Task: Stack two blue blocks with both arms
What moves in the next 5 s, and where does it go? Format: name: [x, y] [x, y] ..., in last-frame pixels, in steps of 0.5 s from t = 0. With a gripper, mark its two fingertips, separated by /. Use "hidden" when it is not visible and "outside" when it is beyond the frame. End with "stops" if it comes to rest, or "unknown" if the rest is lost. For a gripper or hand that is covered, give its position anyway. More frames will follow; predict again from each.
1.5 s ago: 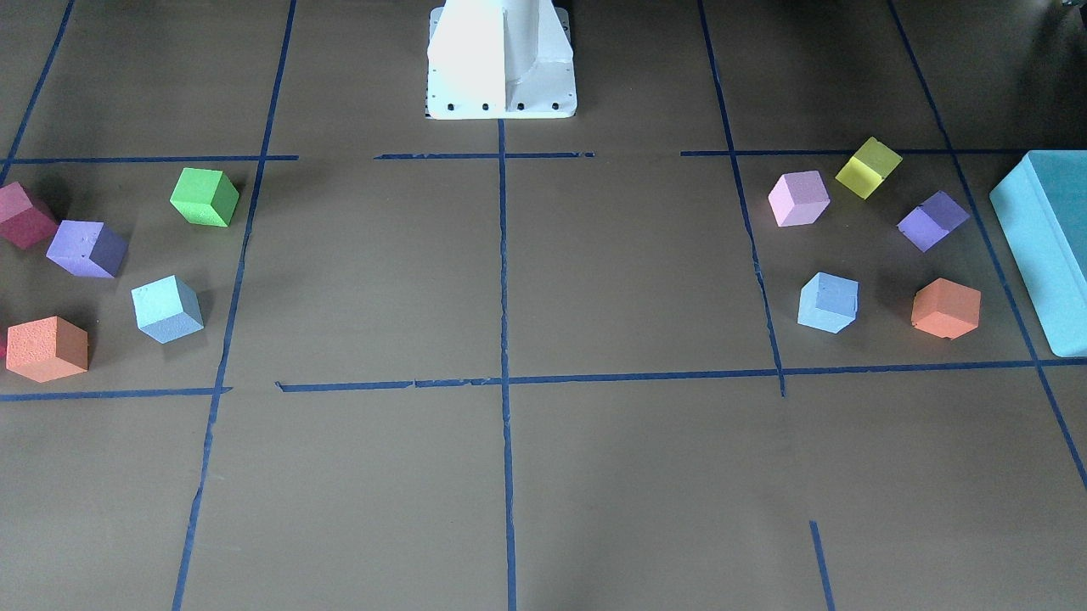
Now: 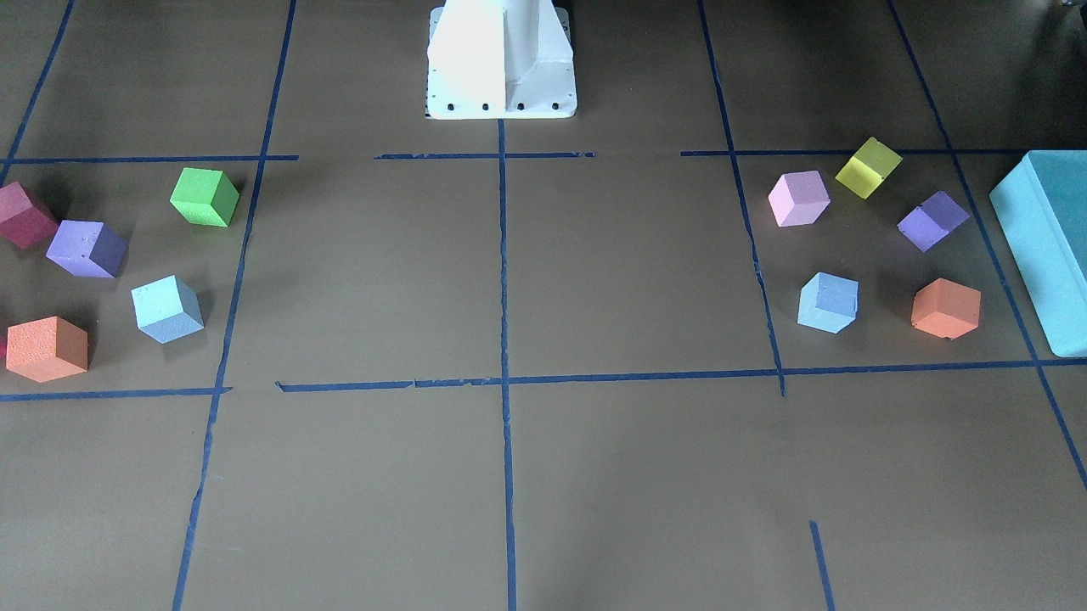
light blue block: [166, 309] [166, 309] [166, 309] [166, 309] [175, 309] [200, 309] [262, 307] [402, 307] [470, 311] [484, 310] [499, 308]
robot's left gripper: outside outside/[1077, 182] outside/[1076, 184] outside/[1076, 184] outside/[1076, 182] outside/[1076, 181] outside/[1074, 181] outside/[1073, 181] stops
robot's right gripper: outside [79, 280]/[4, 297] [172, 292]/[104, 308] [183, 296]/[117, 319] [189, 298]/[126, 321] [196, 304]/[150, 321] [289, 301]/[252, 315] [447, 307]/[409, 311] [506, 312]/[470, 310] [522, 311]/[487, 309] [543, 296]/[483, 299]

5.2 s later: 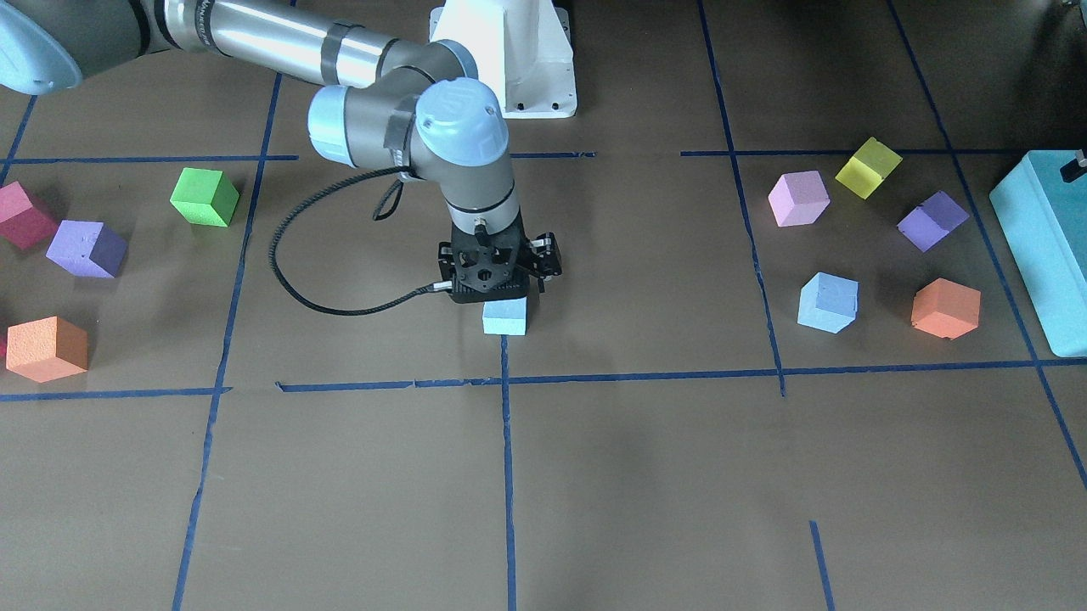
light blue block: [827, 302] [827, 302] [827, 302] [827, 302] [827, 302] [827, 302] [827, 302] [818, 300] [799, 296] [710, 290] [565, 283]
robot's left gripper: outside/[1064, 178] [1041, 228]/[981, 206] [937, 271]/[874, 248] [873, 287]/[811, 267] [867, 302]/[806, 284] [864, 311]/[803, 294] [858, 318]/[799, 302] [841, 317]/[799, 305] [801, 305]/[767, 297] [667, 289]/[631, 286] [547, 290]/[511, 290]
robot's right gripper: [534, 283]/[471, 289] [425, 224]/[354, 234] [261, 224]/[188, 236] [217, 227]/[143, 240] [214, 229]/[140, 242] [214, 230]/[140, 243] [214, 230]/[140, 243] [213, 229]/[139, 242] [209, 228]/[135, 241] [147, 230]/[71, 243] [109, 232]/[30, 246]

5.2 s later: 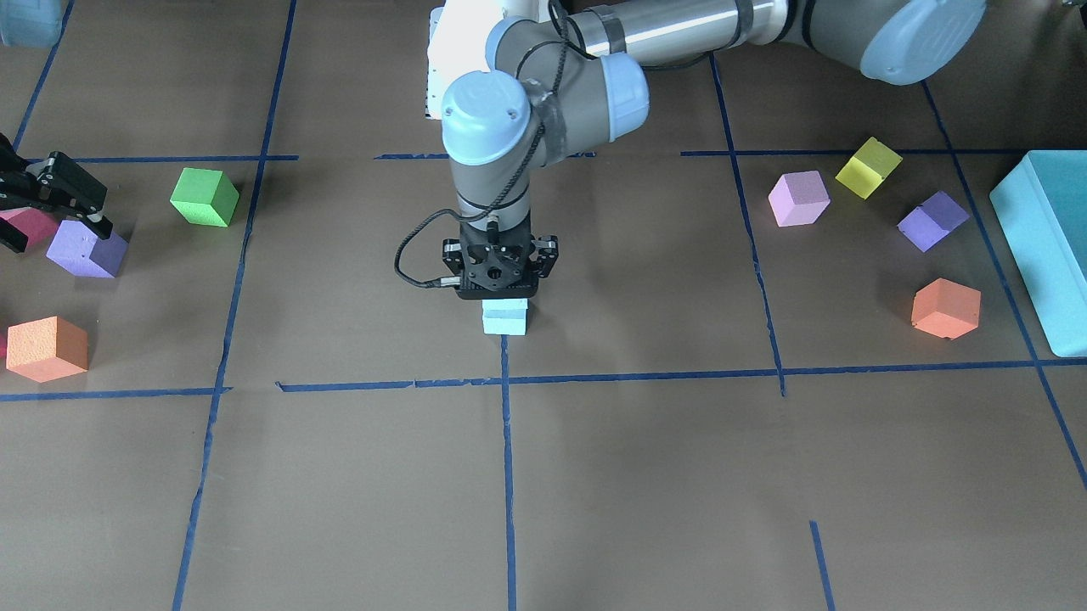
robot's left gripper: [522, 290]/[487, 291] [516, 290]/[481, 291] [519, 296]/[483, 297] [522, 300]/[487, 300] [526, 300]/[484, 300] [528, 298]/[465, 296] [543, 287]/[473, 283] [646, 261]/[571, 254] [895, 250]/[819, 234] outside/[1046, 214] outside
robot's right gripper: [106, 234]/[27, 247] [105, 236]/[26, 248] [105, 236]/[27, 248] [105, 235]/[27, 247] [105, 235]/[27, 248] [105, 238]/[26, 250] [105, 239]/[27, 251] [83, 245]/[4, 256] outside outside outside

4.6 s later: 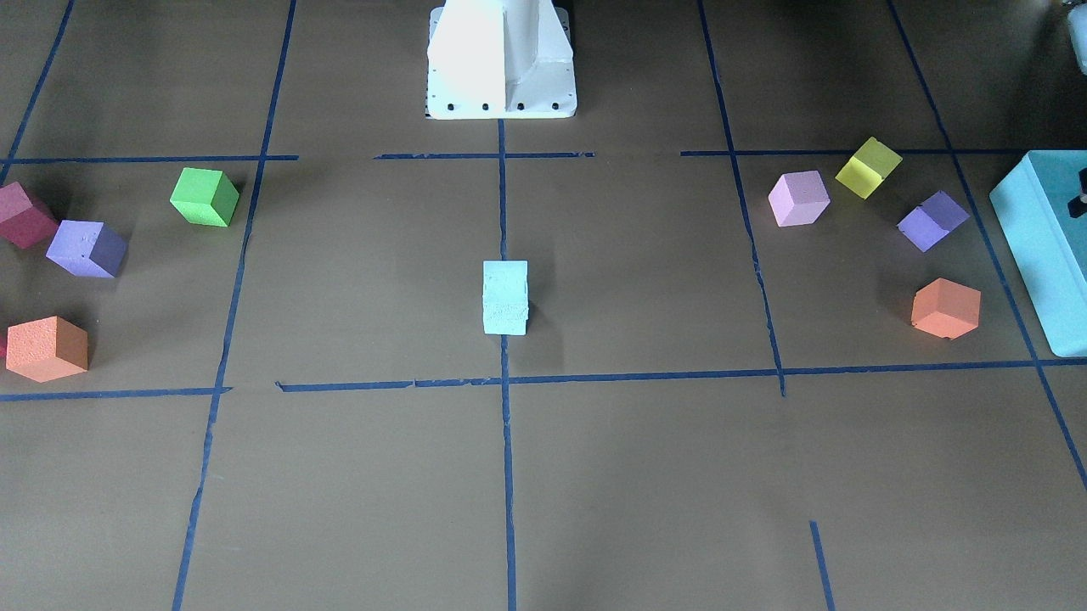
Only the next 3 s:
robot's left gripper: outside/[1084, 212] outside outside outside stops

